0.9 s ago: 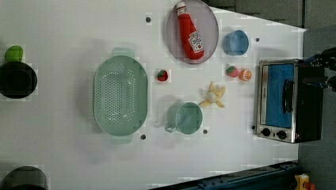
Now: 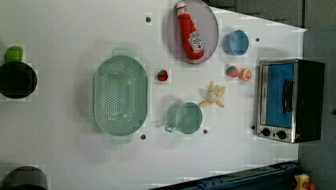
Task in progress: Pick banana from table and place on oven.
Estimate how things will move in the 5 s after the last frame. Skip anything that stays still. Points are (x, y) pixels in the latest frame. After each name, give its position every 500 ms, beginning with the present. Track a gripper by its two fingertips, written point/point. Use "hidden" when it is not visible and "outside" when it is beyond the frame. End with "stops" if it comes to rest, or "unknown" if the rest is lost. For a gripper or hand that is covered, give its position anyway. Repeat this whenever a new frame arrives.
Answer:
peeled toy banana: (213, 96) (213, 96) (213, 96) (215, 96) (216, 96) (221, 101) (263, 94) (317, 92) (328, 89) (325, 104) (321, 102)
black robot gripper: outside (261, 98)/(273, 121) (234, 94)/(246, 112) (228, 93)/(236, 107) (222, 93)/(226, 102) (225, 96)/(228, 104) (269, 91)/(272, 98) (324, 89)/(327, 97) outside (330, 98)/(334, 106) (328, 97)/(334, 111)

